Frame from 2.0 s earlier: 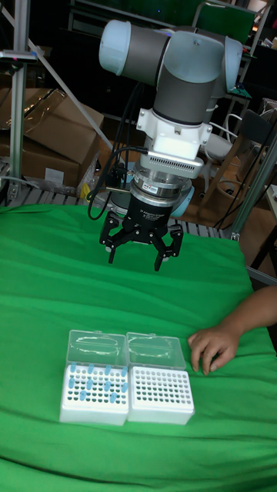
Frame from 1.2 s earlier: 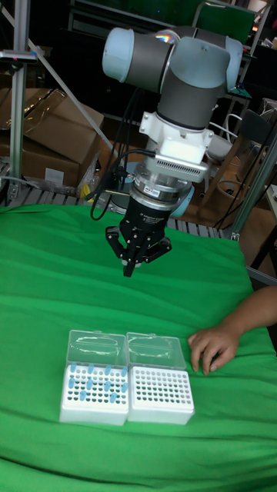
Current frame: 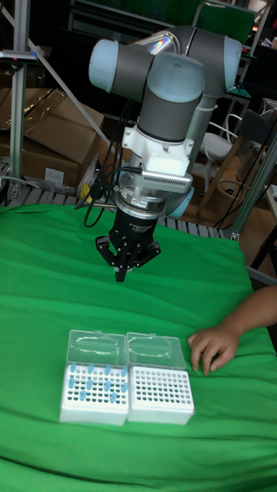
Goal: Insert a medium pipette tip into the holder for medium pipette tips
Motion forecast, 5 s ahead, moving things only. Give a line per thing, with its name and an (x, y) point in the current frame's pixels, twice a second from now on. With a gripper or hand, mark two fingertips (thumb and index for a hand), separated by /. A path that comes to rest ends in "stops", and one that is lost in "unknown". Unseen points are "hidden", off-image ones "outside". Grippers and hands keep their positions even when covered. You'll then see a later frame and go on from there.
black two-finger gripper: (119, 281)/(122, 281) (119, 281)/(123, 281) (120, 278)/(124, 278) (117, 276)/(121, 276) (90, 293)/(100, 292) (66, 309)/(85, 305) (61, 323)/(82, 319) (61, 337)/(82, 333) (62, 352)/(82, 348) (62, 368)/(82, 364) (62, 373)/(81, 370)

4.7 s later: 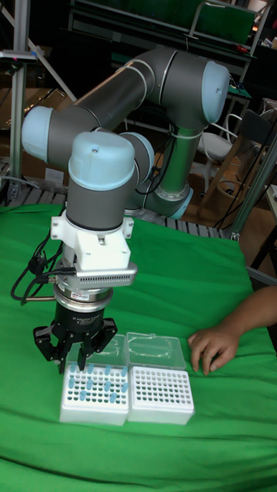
black two-finger gripper: (62, 373)/(81, 370) (63, 373)/(81, 370) (63, 373)/(81, 370) (65, 371)/(81, 369) (68, 368)/(80, 367) (71, 366)/(79, 366) (71, 368)/(80, 368) (71, 371)/(80, 370) (70, 372)/(78, 371) (69, 373)/(76, 372) (70, 367)/(78, 367)
human hand: (212, 370)/(206, 374) (212, 370)/(206, 374) (212, 370)/(206, 374) (212, 370)/(206, 374) (212, 370)/(206, 374) (212, 370)/(206, 374) (212, 370)/(206, 374) (213, 368)/(207, 372) (215, 362)/(210, 366) (206, 353)/(200, 355) (187, 346)/(180, 345)

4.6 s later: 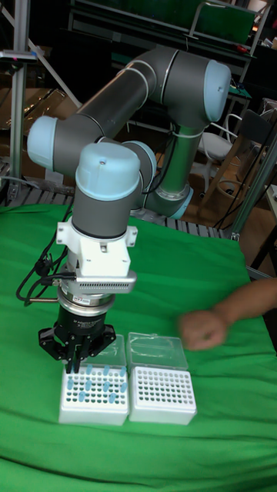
white tip box with clear lid and many blue tips: (94, 379) (94, 379) (94, 379) (94, 379) (94, 379) (66, 365) (54, 361) stops
white mostly empty tip box with clear lid: (161, 379) (161, 379) (161, 379) (161, 379) (161, 379) (130, 373) (117, 375) (116, 376) (117, 377) (128, 379) (124, 382)
blue pipette tip: (72, 369) (73, 366) (75, 363) (81, 350) (98, 342) (115, 340) (114, 340) (123, 345) (133, 357) (142, 364) (148, 368)
blue pipette tip: (123, 371) (123, 371) (123, 371) (123, 371) (123, 371) (94, 359) (81, 355) stops
black two-finger gripper: (69, 373)/(76, 372) (71, 366)/(78, 366) (72, 359)/(80, 359) (79, 347)/(86, 347) (96, 338)/(103, 338) (114, 336)/(122, 336) (115, 335)/(122, 335) (125, 341)/(132, 339) (134, 352)/(142, 351) (143, 359)/(150, 359) (149, 363)/(156, 363)
human hand: (195, 348)/(189, 347) (185, 346)/(178, 344) (174, 344)/(167, 341) outside (170, 343)/(160, 338) (111, 339)/(106, 337) (120, 332)/(101, 327) (138, 342)/(132, 345) (152, 354)/(134, 337) (167, 360)/(141, 335) (163, 361)/(143, 343)

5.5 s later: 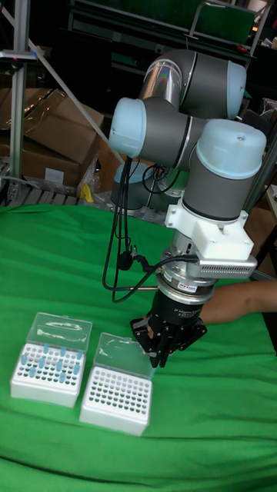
white mostly empty tip box with clear lid: (119, 384) (118, 385) (118, 385) (118, 386) (118, 386) (118, 386) (124, 386) (150, 386) (161, 386) stops
blue pipette tip: (153, 372) (152, 374) (151, 376) (151, 377) (150, 379) (149, 382) (153, 382) (178, 377) (188, 375) stops
black two-finger gripper: (155, 367)/(162, 367) (153, 369)/(161, 369) (152, 372)/(160, 371) (152, 373)/(159, 373) (151, 373)/(160, 372) (148, 372)/(160, 370) (144, 371)/(158, 369) (128, 369)/(140, 367) (107, 362)/(120, 359) (82, 352)/(98, 348) (76, 352)/(92, 348)
human hand: (159, 361)/(146, 351) (159, 361)/(146, 348) (159, 361)/(145, 346) (159, 361)/(145, 346) (158, 361)/(145, 346) (157, 360)/(144, 346) (157, 358)/(145, 345) (159, 350)/(154, 342) (139, 343)/(132, 338) (105, 337)/(90, 333) (102, 335)/(91, 329)

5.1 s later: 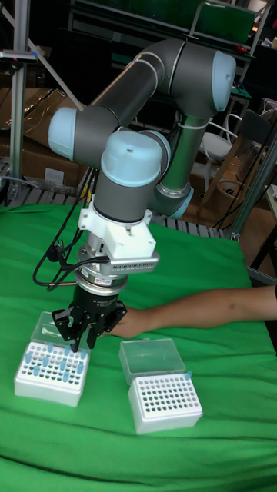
white mostly empty tip box with clear lid: (161, 386) (161, 386) (160, 385) (157, 382) (152, 379) (133, 372) (122, 368) stops
blue pipette tip: (189, 375) (189, 375) (187, 375) (184, 373) (179, 371) (161, 366) (150, 364) stops
blue pipette tip: (84, 355) (84, 354) (84, 354) (83, 355) (83, 355) (83, 352) (90, 350) (106, 346) (122, 343) (135, 343) (144, 350)
black two-finger gripper: (75, 351)/(91, 348) (77, 354)/(92, 350) (79, 356)/(92, 353) (80, 359)/(89, 357) (81, 359)/(88, 358) (82, 353)/(89, 352) (89, 347)/(96, 346) (106, 342)/(113, 342) (123, 337)/(130, 337) (137, 337)/(144, 337) (146, 344)/(153, 344)
human hand: (101, 334)/(92, 329) (102, 334)/(92, 329) (117, 337)/(108, 332) (153, 344)/(146, 339) (172, 347)/(166, 343) (161, 342)/(155, 341) (154, 339)/(148, 339) (154, 339)/(148, 340) stops

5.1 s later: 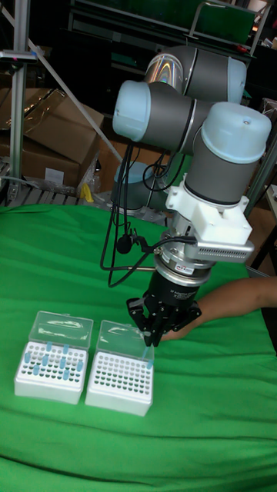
white mostly empty tip box with clear lid: (122, 368) (122, 369) (122, 369) (122, 369) (122, 369) (122, 369) (127, 371) (134, 373) (142, 376) (145, 376) (150, 377)
blue pipette tip: (150, 364) (150, 365) (150, 366) (150, 366) (150, 366) (150, 366) (155, 367) (162, 368) (170, 370) (173, 370) (177, 371)
blue pipette tip: (146, 351) (146, 354) (147, 357) (146, 359) (146, 360) (146, 361) (150, 363) (157, 366) (164, 370) (168, 370) (172, 371)
black two-finger gripper: (148, 346)/(155, 346) (148, 349)/(156, 349) (149, 351)/(156, 351) (148, 353)/(156, 353) (147, 353)/(157, 353) (146, 354)/(157, 354) (135, 355)/(147, 355) (117, 358)/(129, 356) (99, 360)/(112, 358) (93, 363)/(106, 360) (85, 367)/(98, 364)
human hand: (156, 338)/(150, 339) (157, 338)/(151, 339) (158, 338)/(151, 339) (158, 338)/(151, 339) (158, 338)/(151, 339) (158, 338)/(151, 339) (160, 339)/(154, 341) (164, 341)/(159, 343) (168, 343)/(164, 345) (148, 341)/(142, 340) (122, 338)/(115, 332)

